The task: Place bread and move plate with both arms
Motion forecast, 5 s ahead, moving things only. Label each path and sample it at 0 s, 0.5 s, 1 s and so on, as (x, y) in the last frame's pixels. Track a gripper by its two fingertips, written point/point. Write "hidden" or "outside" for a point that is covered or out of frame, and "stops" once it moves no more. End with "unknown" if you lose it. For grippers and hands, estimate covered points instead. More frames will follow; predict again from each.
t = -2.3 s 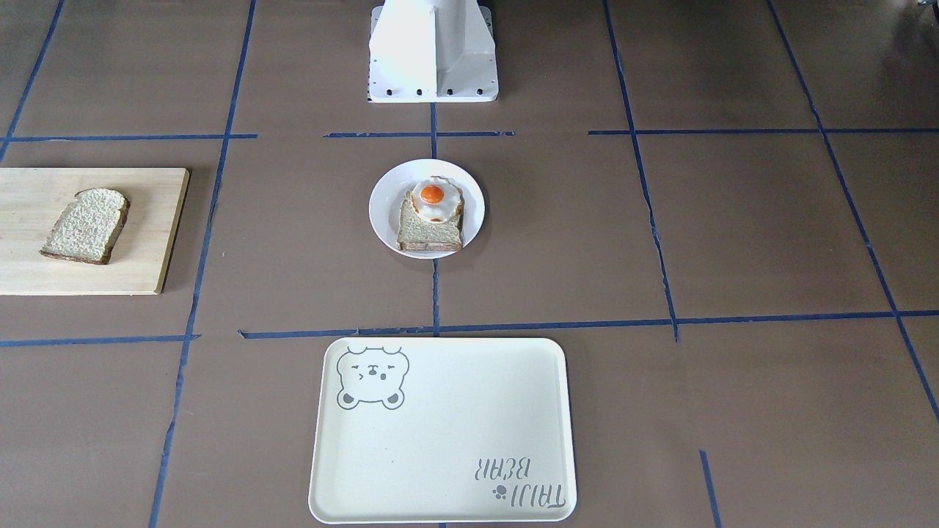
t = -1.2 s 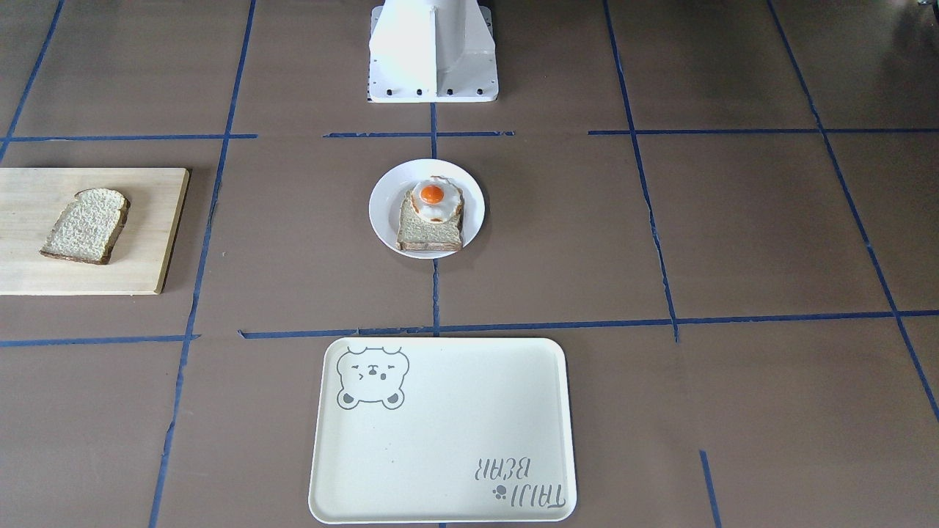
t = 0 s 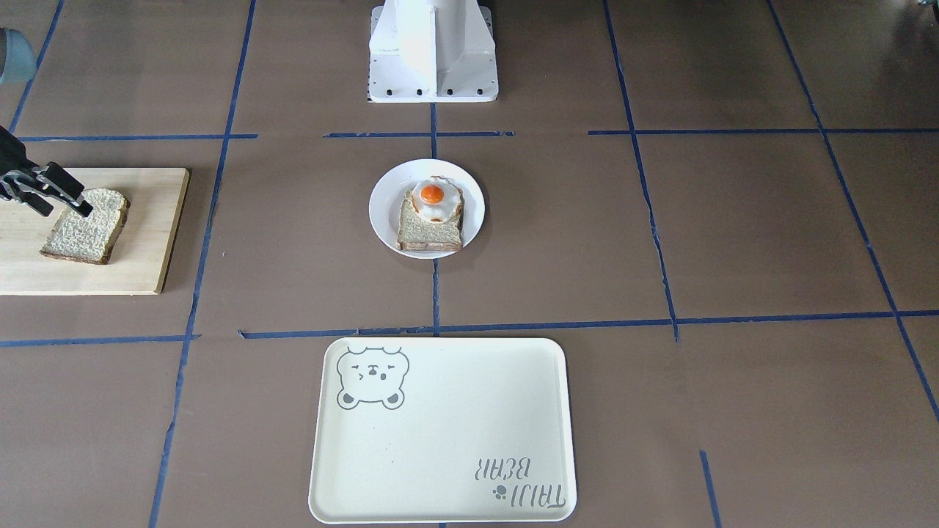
bread slice with rounded top: (87, 226) (87, 226) (87, 226) (87, 226) (88, 226) (95, 227) (116, 223) (152, 215) (200, 208) (290, 206) (380, 205)
robot's right gripper: (94, 214)/(59, 213) (93, 213)/(64, 211) (91, 212)/(64, 210) (93, 212)/(69, 211) (93, 213)/(72, 211) (86, 212)/(85, 212) (94, 208)/(93, 208) (117, 191)/(116, 191) (181, 201)/(180, 201) (333, 208)/(332, 208) (405, 192)/(404, 192)

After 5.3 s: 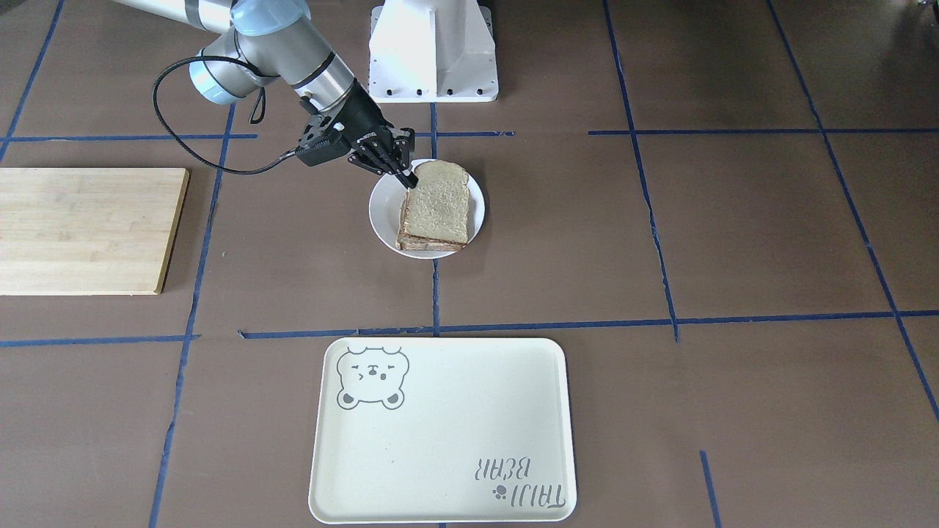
robot's left gripper: outside outside outside outside outside outside outside/(886, 175) (776, 198)/(733, 182) (615, 192)/(579, 177) (519, 178)/(488, 160) (502, 194)/(476, 175)
robot's right gripper: (413, 185)/(412, 185) (407, 187)/(406, 188) (401, 193)/(380, 197) (354, 212)/(305, 216) (236, 233)/(174, 241) (41, 197)/outside outside outside stops

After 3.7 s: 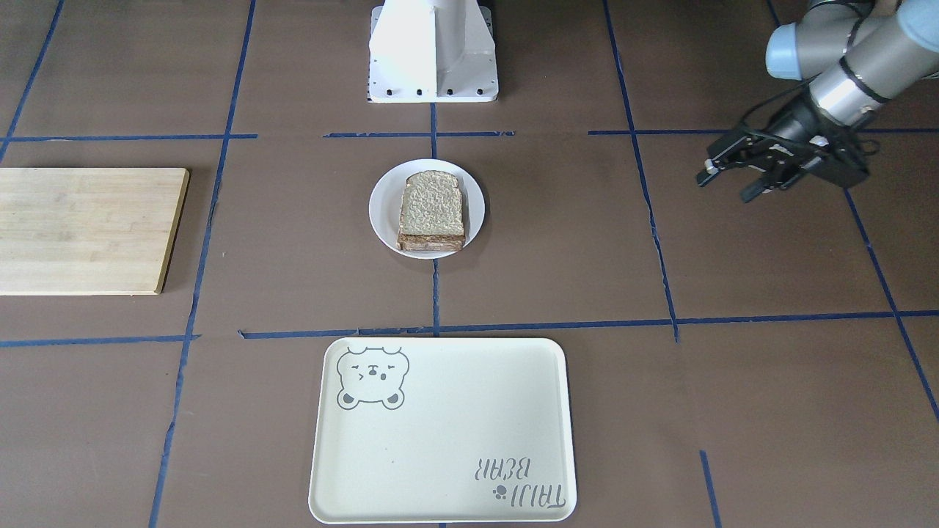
bread slice with rounded top: (431, 205) (431, 205) (431, 205) (431, 205) (426, 206) (422, 207) (417, 205) (413, 205) (420, 232) (427, 259) (434, 307)
round white plate: (427, 208) (427, 208) (427, 208) (426, 208) (422, 208) (418, 208) (414, 208) (412, 210) (421, 238) (430, 266) (439, 313)
whole-grain bread slice: (431, 219) (431, 219) (431, 219) (431, 219) (427, 219) (423, 220) (418, 219) (415, 220) (425, 250) (435, 280) (446, 329)
robot's left gripper: (694, 197)/(655, 183) (557, 182)/(523, 165) (506, 185)/(478, 166) (496, 198)/(469, 181) (483, 198)/(459, 184) (468, 197)/(451, 186) (460, 193)/(451, 187) (454, 187)/(452, 185) (449, 177)/(448, 176) (464, 212)/(463, 211) (494, 315)/(493, 315)

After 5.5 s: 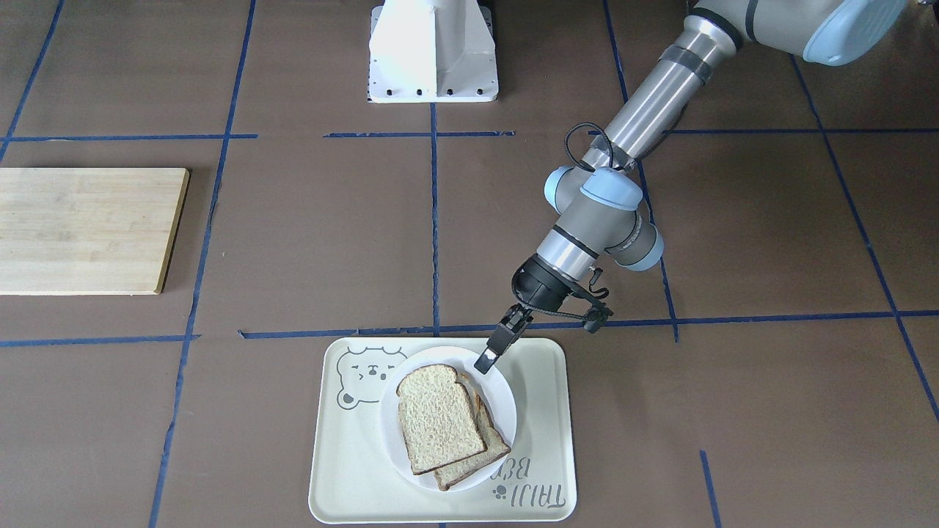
robot's left gripper: (480, 368)/(479, 369) (487, 367)/(472, 377) (520, 321)/(490, 332) (579, 260)/(532, 266) (673, 236)/(615, 231) (823, 215)/(760, 204) outside/(889, 144) outside/(915, 134) stops

